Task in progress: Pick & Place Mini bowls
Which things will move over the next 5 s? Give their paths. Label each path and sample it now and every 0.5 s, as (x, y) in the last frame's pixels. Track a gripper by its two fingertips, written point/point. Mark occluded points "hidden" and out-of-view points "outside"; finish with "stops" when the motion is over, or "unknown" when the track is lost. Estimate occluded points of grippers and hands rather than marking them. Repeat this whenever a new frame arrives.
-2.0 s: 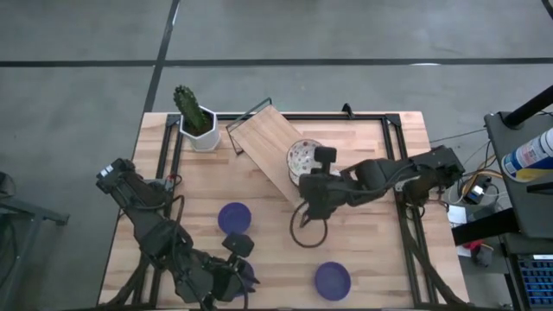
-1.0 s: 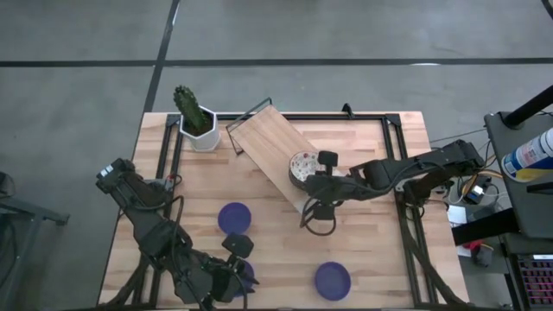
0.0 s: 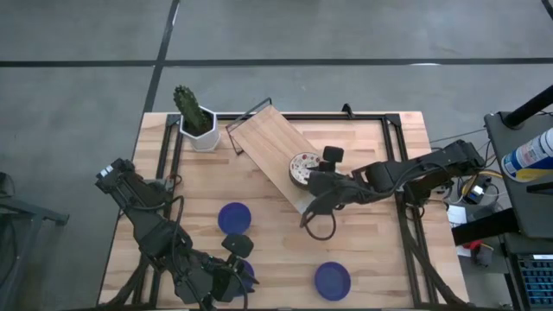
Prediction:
blue mini bowl: (234, 219) (234, 219) (234, 219) (234, 219) (234, 219) (234, 219) (232, 211) (231, 204) (230, 200) hidden hidden
robot's left gripper: (259, 283)/(255, 290) (259, 283)/(255, 290) (241, 252)/(241, 259) (234, 223)/(234, 229) (231, 230)/(231, 235) (234, 233)/(234, 238) (234, 223)/(234, 228) (231, 225)/(231, 225) (242, 208)/(242, 208) (256, 151)/(256, 151) (263, 138)/(263, 138)
robot's right gripper: (305, 177)/(307, 169) (306, 181)/(307, 174) (304, 197)/(304, 190) (316, 239)/(316, 233) (320, 241)/(320, 236) (320, 241)/(319, 235) (320, 240)/(319, 236) (320, 240)/(319, 236) (320, 242)/(320, 237) (323, 248)/(322, 243) (323, 249)/(322, 245)

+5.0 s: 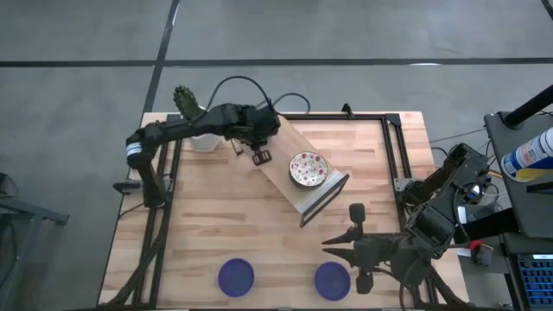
blue mini bowl: (236, 277) (236, 277) (236, 277) (236, 277) (236, 277) (236, 277) (236, 277) (236, 277) (236, 277) (234, 272) (236, 257)
robot's left gripper: (263, 138)/(263, 138) (266, 141)/(266, 141) (263, 139)/(264, 142) (245, 182)/(245, 185) (231, 245)/(231, 249) (233, 260)/(233, 265) (231, 254)/(231, 259) (236, 256)/(236, 262) (235, 258)/(235, 263) (236, 255)/(236, 255) (239, 238)/(239, 238)

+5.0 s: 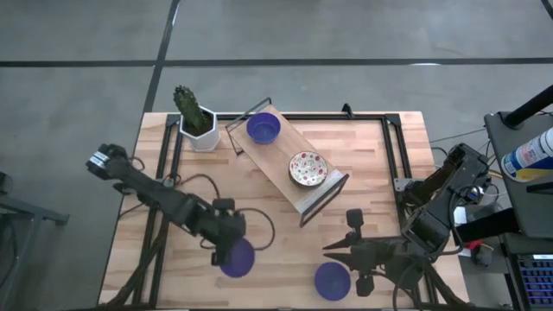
blue mini bowl: (236, 257) (253, 175) (264, 118) (260, 118) (263, 124) stops
robot's left gripper: (239, 238)/(239, 238) (245, 160)/(245, 160) (250, 116)/(250, 116) (245, 116)/(245, 116) (249, 121)/(249, 121) (246, 120)/(251, 121) (245, 117)/(252, 117) (250, 116)/(250, 116) (250, 116)/(250, 116) (267, 132)/(267, 132) (269, 158)/(269, 158)
robot's right gripper: (323, 254)/(323, 249) (322, 255)/(322, 251) (322, 255)/(322, 251) (323, 256)/(322, 252) (322, 257)/(321, 253) (322, 257)/(321, 253) (322, 257)/(321, 253) (322, 257)/(321, 253) (322, 256)/(322, 253) (325, 270)/(324, 266) (328, 287)/(326, 278)

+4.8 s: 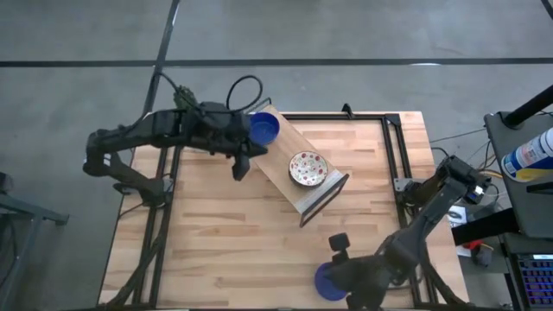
blue mini bowl: (332, 281) (332, 281) (332, 281) (335, 279) (329, 283) (317, 291) (305, 295) (288, 289) (274, 269) (266, 254) (265, 246)
robot's left gripper: (267, 150)/(267, 150) (270, 161)/(270, 161) (270, 161)/(270, 161) (270, 164)/(270, 164) (271, 193)/(271, 194) (260, 239)/(259, 239) (265, 248)/(252, 256) (266, 250)/(253, 259) (264, 251)/(251, 260) (251, 259)/(243, 263) (250, 257)/(250, 257)
robot's right gripper: (323, 275)/(322, 270) (336, 302)/(333, 291) (343, 303)/(340, 293) (344, 297)/(343, 295) (337, 304)/(337, 304) outside outside (310, 306)/(310, 306) (295, 281)/(295, 281) (289, 264)/(289, 264) (286, 261)/(284, 258)

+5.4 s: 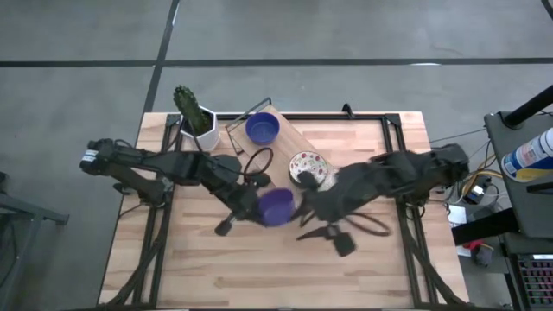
blue mini bowl: (276, 207) (261, 135) (257, 106) (262, 114) (261, 118) (260, 123) stops
robot's left gripper: (267, 227)/(267, 227) (270, 152)/(270, 152) (267, 121)/(267, 121) (269, 127)/(269, 127) (267, 133)/(268, 134) (267, 128)/(269, 134) (271, 144)/(271, 145) (252, 172)/(252, 172) (227, 183)/(227, 183) (208, 189)/(208, 189) (199, 183)/(199, 183)
robot's right gripper: (292, 241)/(284, 225) (309, 238)/(301, 222) (307, 248)/(299, 232) (308, 248)/(300, 232) (308, 248)/(301, 232) (309, 248)/(301, 232) (305, 243)/(301, 233) (307, 242)/(307, 242) (333, 223)/(333, 223) (351, 213)/(351, 213) (363, 208)/(363, 208)

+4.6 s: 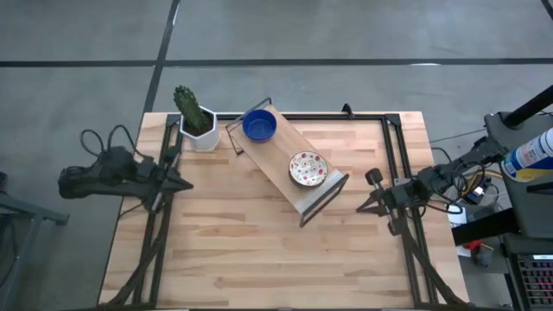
robot's left gripper: (203, 190)/(203, 190) (204, 184)/(204, 184) (215, 191)/(215, 191) (218, 196)/(218, 196) stops

